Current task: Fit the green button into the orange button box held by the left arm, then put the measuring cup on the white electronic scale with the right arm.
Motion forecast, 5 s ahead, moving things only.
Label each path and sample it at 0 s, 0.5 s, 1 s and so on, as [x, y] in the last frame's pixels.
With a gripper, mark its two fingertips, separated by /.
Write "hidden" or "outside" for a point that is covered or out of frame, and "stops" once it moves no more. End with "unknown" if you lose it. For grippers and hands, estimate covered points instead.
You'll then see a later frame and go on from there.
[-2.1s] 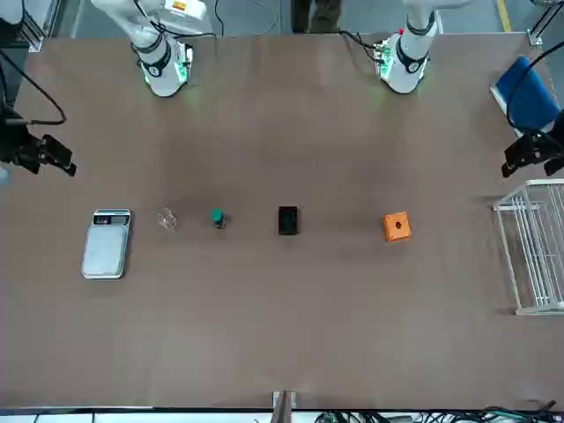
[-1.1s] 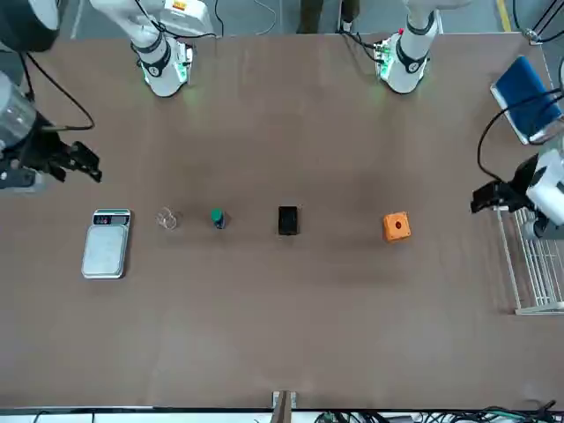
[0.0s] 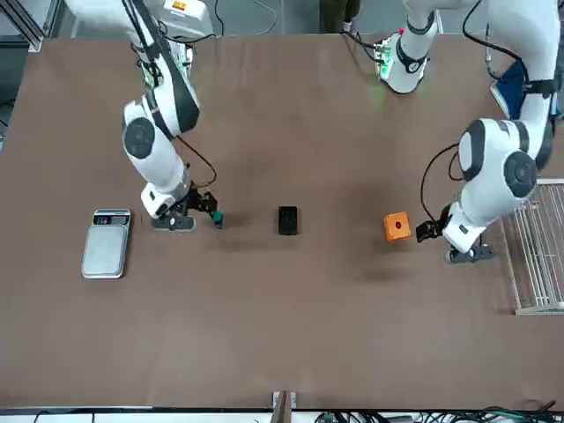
green push button: [218, 219] [218, 219] [218, 219] [218, 219] [218, 219] [218, 219] [218, 219] [218, 219] [219, 219] [249, 206] hidden
orange button box: [397, 226] [397, 226] [397, 226] [397, 226] [397, 226] [397, 226] [397, 227] [398, 228] [403, 238] [421, 245] [425, 246]
left gripper: [214, 214]/[189, 216] [222, 217]/[200, 219] [227, 219]/[206, 220] [227, 219]/[208, 220] [225, 220]/[210, 220] [223, 221]/[212, 221] [222, 221]/[212, 221] [222, 221]/[212, 221] [224, 221]/[214, 221] [255, 209]/[245, 209] [286, 206]/[277, 206]
right gripper: [419, 240]/[443, 240] [398, 233]/[422, 232] [386, 229]/[409, 227] [385, 229]/[409, 227] [386, 229]/[409, 227] [386, 228]/[409, 227] [387, 228]/[409, 227] [388, 228]/[410, 228] [391, 236]/[414, 237] [408, 243]/[433, 243] [411, 243]/[437, 243]

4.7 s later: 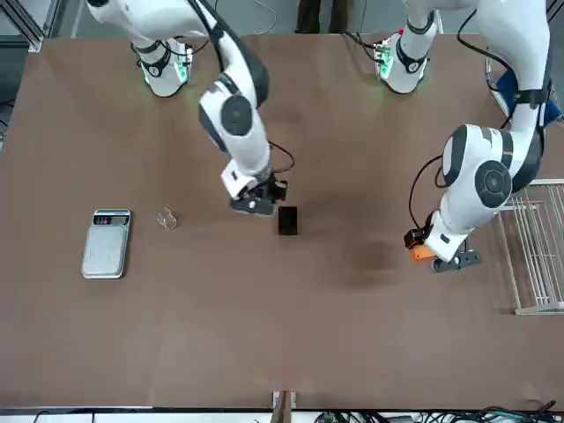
green push button: [272, 197] hidden hidden hidden hidden hidden [288, 213] [288, 213] [288, 213] [288, 213] hidden
orange button box: [423, 249] [426, 244] [426, 245] [426, 246] [426, 247] [424, 247] [407, 246] [372, 236] [332, 225] [321, 218] [299, 213]
left gripper: [277, 199]/[267, 199] [293, 211]/[283, 211] [293, 212]/[283, 212] [294, 214]/[284, 214] [294, 215]/[285, 215] [299, 215]/[282, 215] [293, 216]/[272, 217] [226, 201]/[198, 199] [144, 182]/[107, 175] [70, 161]/[30, 156] [56, 157]/[16, 155]
right gripper: [409, 246]/[434, 246] [412, 241]/[439, 241] [412, 242]/[439, 242] [412, 243]/[439, 243] [412, 243]/[439, 244] [409, 245]/[436, 245] [393, 243]/[421, 243] [358, 233]/[384, 234] [319, 220]/[344, 223] [308, 216]/[333, 217] [287, 212]/[311, 212]

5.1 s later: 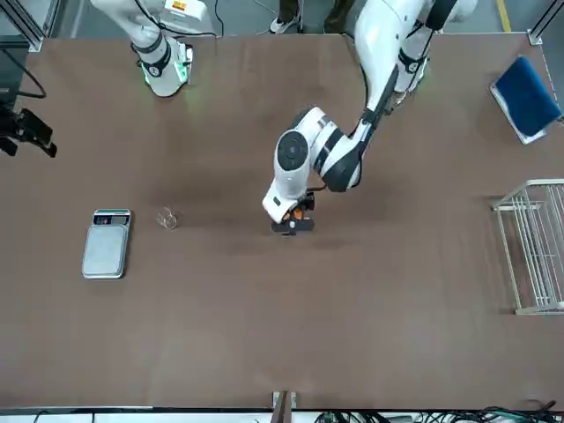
left gripper: [54, 156]/[13, 155] [88, 172]/[51, 173] [138, 199]/[108, 198] [153, 207]/[126, 206] [167, 215]/[143, 214] [179, 222]/[157, 221] [178, 222]/[158, 221] stops

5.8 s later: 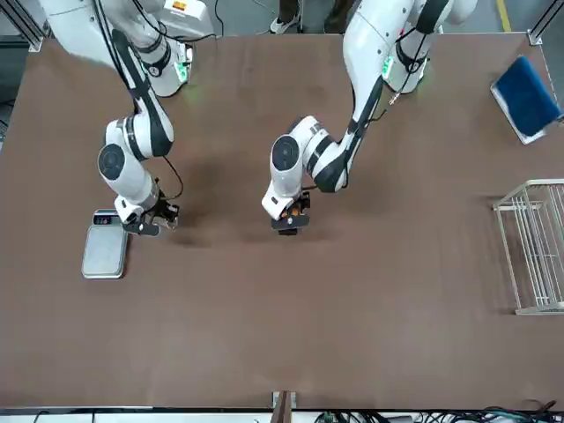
clear measuring cup: [168, 220] [141, 222] [106, 233] [96, 243] [101, 248] stops
left gripper: [175, 221]/[161, 220] [147, 222]/[133, 221] [111, 231]/[98, 233] [100, 239]/[88, 243] [104, 243]/[93, 248] [105, 245]/[94, 250] [108, 244]/[92, 251] [108, 242]/[89, 248] [100, 232]/[76, 237] [90, 216]/[58, 221] [80, 203]/[42, 206]

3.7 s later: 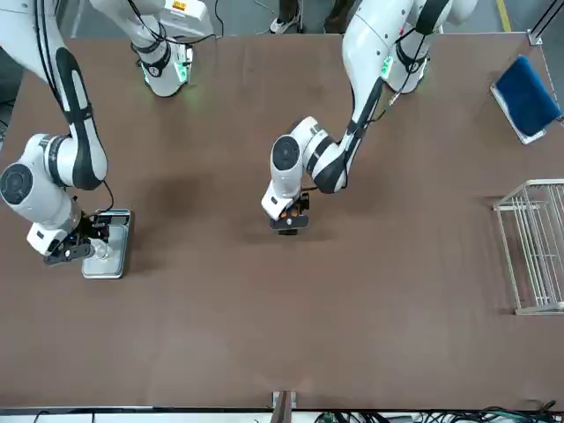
left gripper: [107, 241]/[87, 247] [96, 226]/[69, 231] [85, 210]/[51, 214] [77, 199]/[38, 202] [72, 188]/[32, 191] [67, 176]/[27, 178] [63, 164]/[23, 165] [62, 161]/[22, 159] [59, 159]/[19, 152] [51, 156]/[11, 149] [53, 153]/[13, 148]

